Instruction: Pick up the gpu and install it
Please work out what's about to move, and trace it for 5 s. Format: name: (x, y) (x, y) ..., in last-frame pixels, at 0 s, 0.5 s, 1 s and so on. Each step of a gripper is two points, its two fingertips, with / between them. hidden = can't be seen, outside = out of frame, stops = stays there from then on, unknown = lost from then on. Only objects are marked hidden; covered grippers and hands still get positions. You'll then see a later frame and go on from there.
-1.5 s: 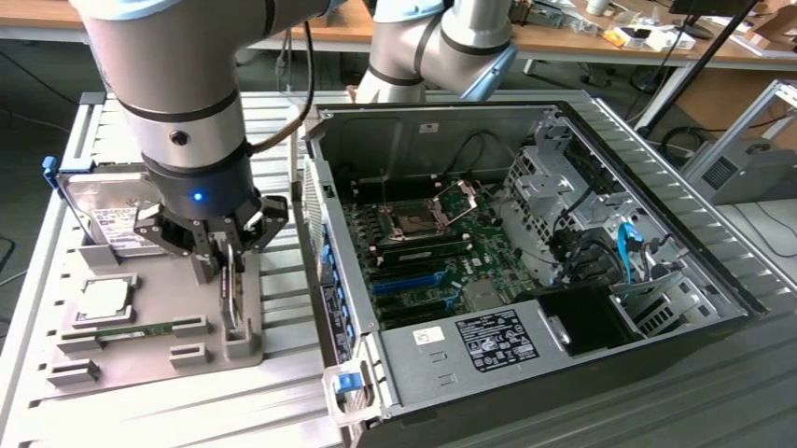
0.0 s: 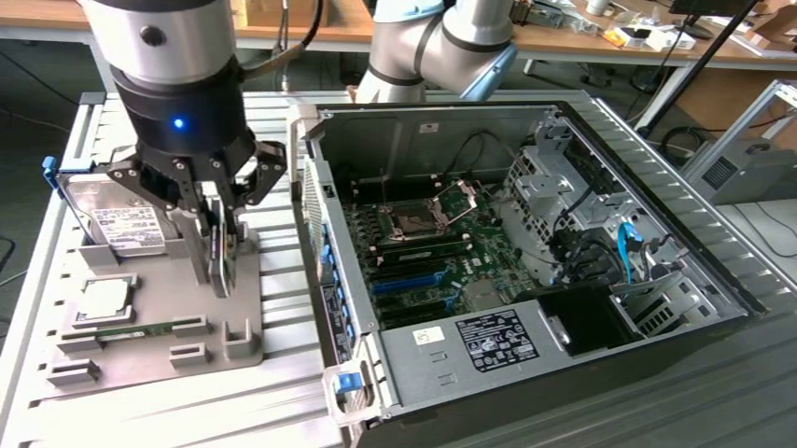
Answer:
green graphics card with black cooler: (222, 246) (218, 231) (215, 215) (211, 197) (205, 175) (201, 158) (199, 149) (204, 146) (219, 144) (254, 141) (286, 138)
gripper: (228, 224)/(208, 226) (224, 207)/(204, 208) (221, 188)/(200, 190) (217, 170)/(196, 171) (213, 147)/(190, 148) (210, 130)/(186, 130) (208, 119)/(183, 119) (209, 118)/(185, 119) (232, 118)/(208, 118) (265, 117)/(242, 117) (296, 116)/(274, 116)

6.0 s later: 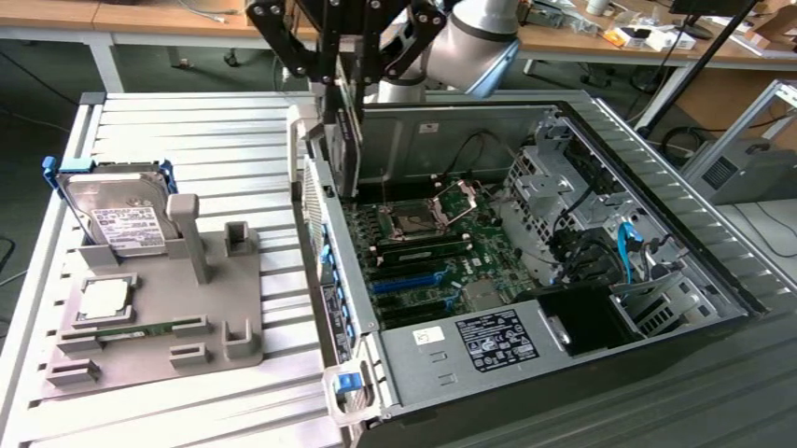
green graphics card with black cooler: (345, 134) (371, 132) (397, 129) (421, 127) (444, 125) (466, 124) (490, 123) (509, 121) (517, 121) stops
gripper: (352, 114)/(332, 114) (378, 114)/(358, 114) (403, 113)/(384, 113) (427, 112)/(409, 112) (451, 112)/(433, 112) (473, 111)/(456, 111) (498, 110)/(482, 110) (521, 110)/(505, 110) (533, 109)/(518, 109) (532, 113)/(516, 113) (529, 118)/(514, 118)

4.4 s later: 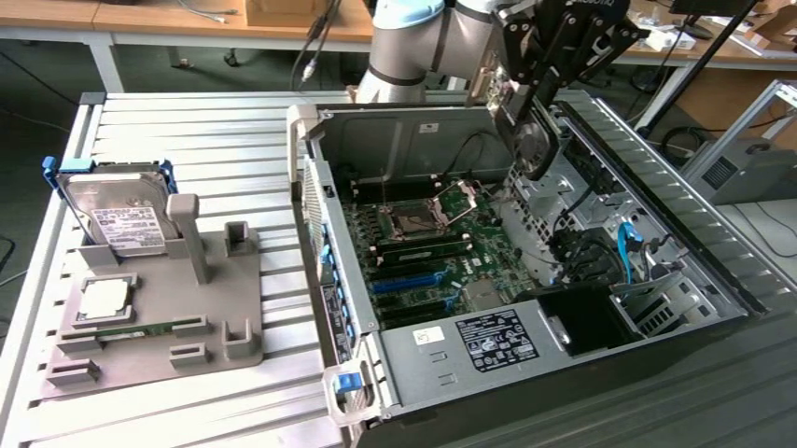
gripper: (532, 111)/(517, 111) (529, 118)/(514, 118) (529, 118)/(514, 118) (529, 118)/(514, 118) (529, 118)/(514, 118) (527, 118)/(513, 119) (526, 118)/(513, 120) (527, 120)/(515, 123) (527, 122)/(516, 127) (528, 124)/(518, 129) (529, 126)/(520, 132)

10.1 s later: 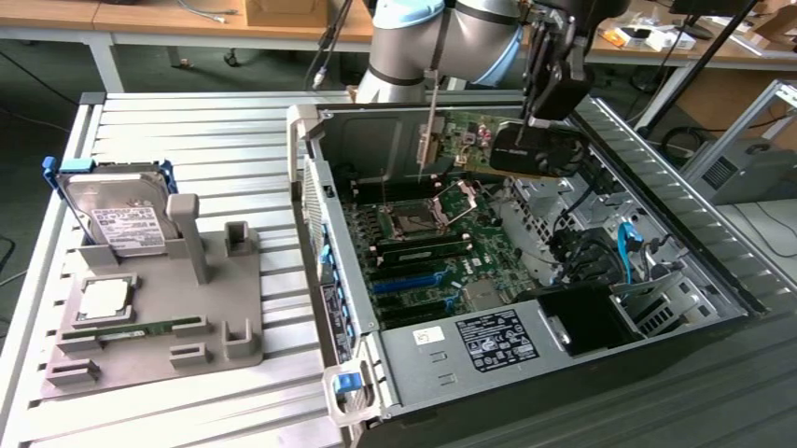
green graphics card with black cooler: (503, 144) (503, 146) (503, 150) (503, 152) (502, 153) (496, 147) (489, 140) (485, 136) stops
gripper: (524, 132)/(526, 142) (523, 134)/(527, 144) (522, 135)/(527, 145) (521, 136)/(528, 146) (521, 136)/(528, 146) (517, 133)/(524, 143) (507, 126)/(513, 136) (504, 121)/(509, 132) stops

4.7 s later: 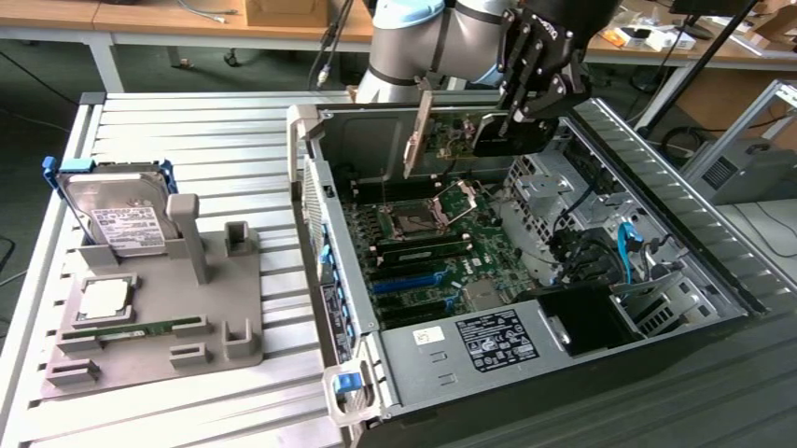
green graphics card with black cooler: (481, 134) (481, 134) (479, 138) (477, 142) (474, 149) (471, 155) (468, 162) (466, 168) (461, 171) (458, 174) (458, 178)
gripper: (501, 119)/(507, 130) (500, 119)/(507, 130) (499, 119)/(506, 130) (497, 125)/(504, 136) (494, 132)/(500, 143) (491, 138)/(497, 149) (487, 147)/(493, 158) (484, 153)/(490, 164) (480, 157)/(485, 168) stops

